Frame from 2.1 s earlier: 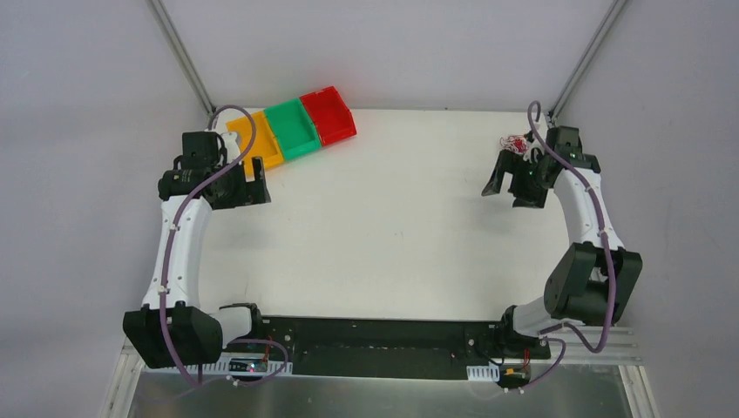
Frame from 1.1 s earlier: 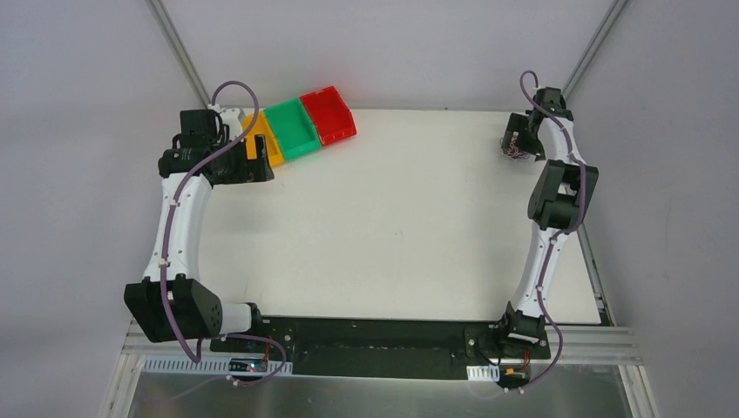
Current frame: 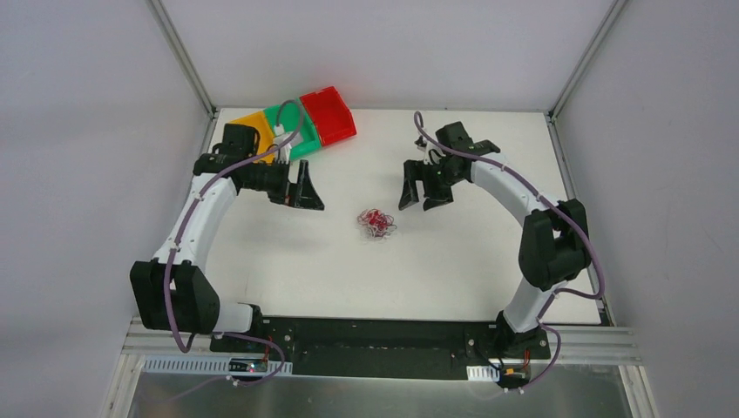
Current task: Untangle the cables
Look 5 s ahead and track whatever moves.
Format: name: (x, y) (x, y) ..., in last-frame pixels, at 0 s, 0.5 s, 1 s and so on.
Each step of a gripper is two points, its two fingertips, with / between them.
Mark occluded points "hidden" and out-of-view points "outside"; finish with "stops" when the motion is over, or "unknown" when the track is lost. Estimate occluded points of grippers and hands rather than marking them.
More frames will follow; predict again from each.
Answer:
white cable: (376, 224) (376, 224) (376, 224) (371, 220) (343, 203) (299, 203) (300, 221) (316, 241) (319, 251) (316, 250) (306, 244)
white cable: (376, 224) (376, 224) (376, 224) (379, 220) (379, 204) (340, 205) (333, 221) (342, 234) stops
white cable: (376, 224) (376, 224) (376, 224) (386, 220) (408, 204) (395, 202) (385, 217) (384, 233) stops
red cable: (375, 221) (375, 221) (375, 221) (375, 217) (362, 201) (326, 203) (328, 219) (344, 233) (347, 235) stops
red cable: (376, 222) (376, 222) (376, 222) (388, 217) (417, 200) (423, 196) (415, 204) (410, 217) (410, 227) stops
blue cable: (380, 226) (380, 226) (380, 226) (394, 222) (435, 204) (484, 197) (480, 198) (458, 207) (453, 218) (453, 219) hidden
black cable: (379, 225) (379, 225) (379, 225) (393, 221) (436, 202) (486, 191) (479, 188) (453, 196) (447, 204) stops
robot's left gripper: (306, 200)/(325, 205) (334, 231)/(345, 231) (348, 224)/(362, 225) (372, 217)/(373, 217) (318, 197)/(319, 197) (260, 201)/(260, 201) (267, 204)/(268, 204) (275, 201)/(296, 208) (296, 219)/(314, 220) (290, 230)/(304, 230) (295, 232)/(296, 232)
robot's right gripper: (401, 207)/(423, 208) (396, 221)/(416, 226) (383, 222)/(400, 229) (384, 219)/(385, 220) (444, 198)/(444, 198) (508, 189)/(508, 189) (504, 179)/(504, 179) (471, 183)/(492, 191) (392, 209)/(410, 210) (343, 218)/(365, 213) (327, 230)/(347, 220)

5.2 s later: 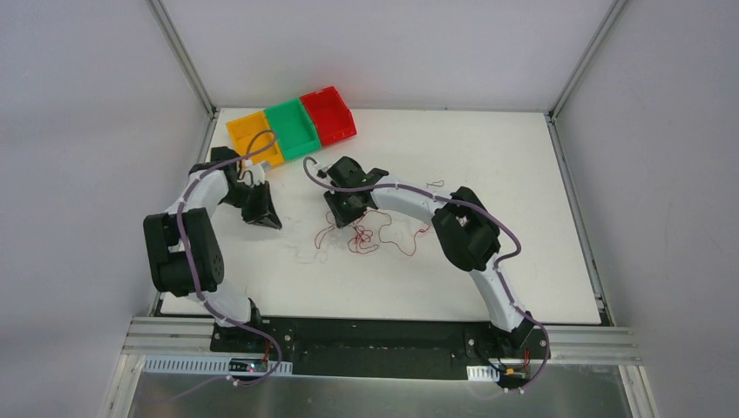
white cable: (303, 242) (248, 165) (244, 142) (250, 144) stops
white cable: (344, 237) (388, 231) (397, 232) (383, 233) (371, 233) (361, 232) (354, 232) (329, 202) (275, 149) (247, 133) (222, 120)
white cable: (387, 237) (408, 235) (414, 236) (407, 236) (403, 235) (399, 235) (397, 234) (389, 219) (370, 205) (365, 211) (362, 211)
red cable: (350, 237) (390, 233) (400, 236) (387, 235) (376, 234) (366, 234) (360, 233) (346, 211) (318, 187) (312, 189) (296, 187)
red cable: (408, 232) (423, 226) (426, 225) (424, 227) (422, 228) (420, 228) (420, 229) (422, 224) (432, 220) (443, 221) (445, 215)
robot's left gripper: (280, 225)/(281, 225) (233, 157)/(234, 157) (219, 110)/(220, 110) (226, 107)/(242, 107) (276, 171)/(294, 169) (327, 212)/(337, 212) (349, 231)/(361, 232) (329, 198)/(330, 198) (249, 118)/(250, 119) (220, 95)/(220, 95) (176, 84)/(177, 83)
robot's right gripper: (340, 227)/(344, 224) (389, 220)/(389, 220) (397, 224)/(397, 224) (383, 218)/(383, 218) (362, 209)/(376, 207) (378, 228)/(393, 226) (387, 234)/(401, 232) (411, 233)/(411, 233) (427, 233)/(427, 233) (445, 233)/(445, 233) (459, 237)/(459, 237)

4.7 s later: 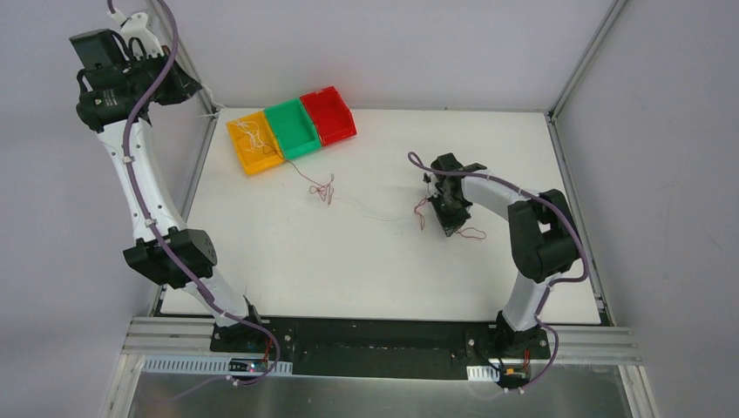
white cable: (238, 127) (210, 116) (299, 138) (307, 132) (311, 134) (275, 112) (269, 110) (254, 129) (256, 141) (255, 149) hidden
white cable: (365, 208) (360, 214) (360, 214) (365, 215) (363, 215) (375, 220) (384, 225) (388, 229) (391, 228) (394, 222) (385, 210)
red cable: (313, 182) (284, 190) (315, 192) (331, 196) (332, 195) (353, 210) (373, 219) (382, 221) (382, 222) (377, 204) (362, 177)
robot's left gripper: (198, 84)/(199, 84) (196, 82)/(197, 82) (288, 102)/(288, 102) (301, 96)/(302, 96) (302, 102)/(303, 101) (251, 61)/(252, 61) (246, 59)/(246, 58) (256, 93)/(256, 93) (257, 119)/(258, 119) (259, 129)/(278, 129) (343, 173)/(353, 189)
robot's right gripper: (449, 234)/(449, 234) (458, 238)/(458, 238) (400, 205)/(423, 194) (346, 197)/(364, 177) (324, 179)/(325, 177) (362, 197)/(362, 197) (394, 215)/(394, 215) (390, 207)/(390, 207) (387, 206)/(387, 206) (381, 185)/(381, 185) (359, 146)/(359, 146)

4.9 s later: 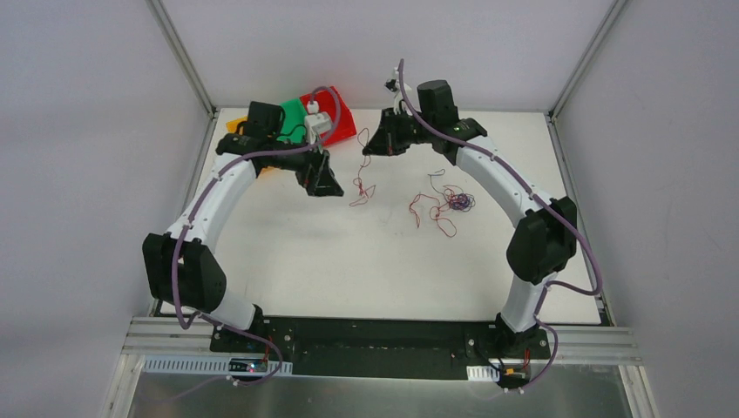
red cable: (364, 177) (358, 179) (350, 182) (345, 182) (344, 159) (230, 74) (278, 71) (304, 77) (318, 89) (327, 110) (328, 117)
robot's left gripper: (333, 172)/(343, 188) (356, 162)/(364, 170) (353, 161)/(354, 161) (345, 159)/(345, 159) (301, 121)/(301, 121) (252, 52)/(253, 52) (279, 45)/(280, 45) (302, 38)/(303, 39) (318, 55)/(318, 55) (319, 70)/(323, 71) (312, 86)/(324, 88)
robot's right gripper: (363, 152)/(363, 152) (356, 147)/(356, 147) (380, 176)/(397, 173) (363, 199)/(376, 193) (393, 207)/(393, 207) (415, 217)/(415, 217) (414, 218)/(414, 218) (413, 216)/(413, 216) (411, 216)/(411, 216) (410, 214)/(410, 214) (398, 195)/(398, 195)

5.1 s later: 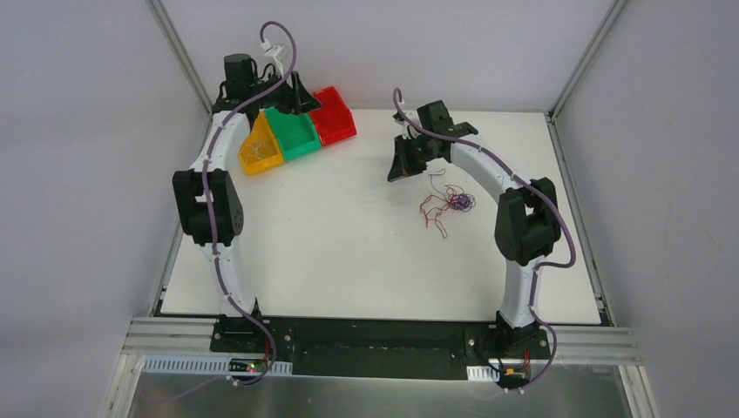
white cable: (380, 206) (369, 214) (369, 214) (368, 212) (336, 170) (264, 113) (307, 106) (298, 101) (289, 95) (288, 111) (290, 130)
red cable: (436, 210) (434, 210) (434, 210) (433, 210) (413, 197) (413, 185) stops
robot's left gripper: (311, 100)/(322, 103) (338, 152)/(347, 160) (399, 202)/(403, 216) (383, 222)/(383, 223) (299, 135)/(300, 135) (270, 61)/(270, 62) (290, 68)/(290, 68) (289, 58)/(290, 58) (283, 50)/(283, 50) (282, 66)/(283, 66) (289, 106)/(290, 106)
robot's right gripper: (388, 179)/(388, 179) (418, 185)/(430, 186) (446, 199)/(461, 200) (445, 202)/(458, 203) (458, 209)/(459, 208) stops

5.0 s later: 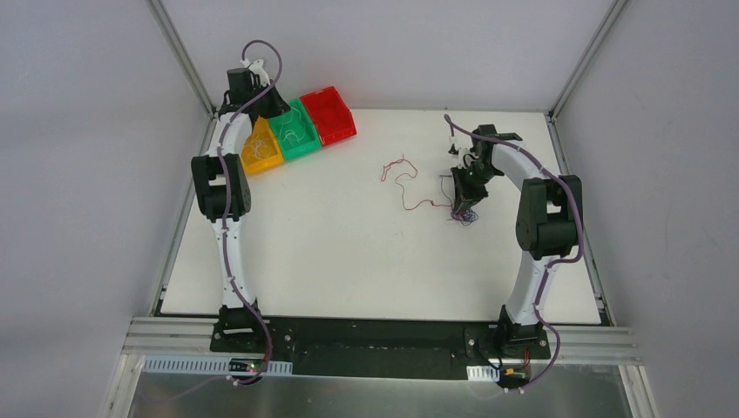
red cable: (413, 187) (409, 186) (394, 184) (391, 184) (392, 184) (393, 184) (390, 186) (395, 186) (397, 189) stops
blue cable: (465, 215) (448, 212) (410, 206) (400, 205) (400, 207) (401, 209) (413, 208) (429, 213) (423, 222) stops
black cable: (457, 202) (445, 200) (413, 196) (404, 196) (403, 199) (402, 202) (403, 191) (419, 202) (408, 210) stops
robot's left gripper: (289, 106)/(290, 106) (286, 98)/(305, 99) (317, 131)/(335, 135) (381, 195)/(387, 197) (388, 201)/(394, 202) (394, 203)/(395, 203) (388, 172)/(388, 172) (356, 82)/(357, 82) (370, 189)/(381, 197) (391, 213)/(397, 232) (375, 194)/(386, 204)
robot's right gripper: (456, 212)/(456, 212) (440, 208)/(440, 208) (414, 188)/(424, 191) (423, 179)/(432, 180) (408, 197)/(416, 199) (407, 204)/(409, 204) (415, 203)/(415, 203) (443, 207)/(443, 207) (422, 215)/(422, 215) (420, 216)/(420, 216) (424, 220)/(426, 220)

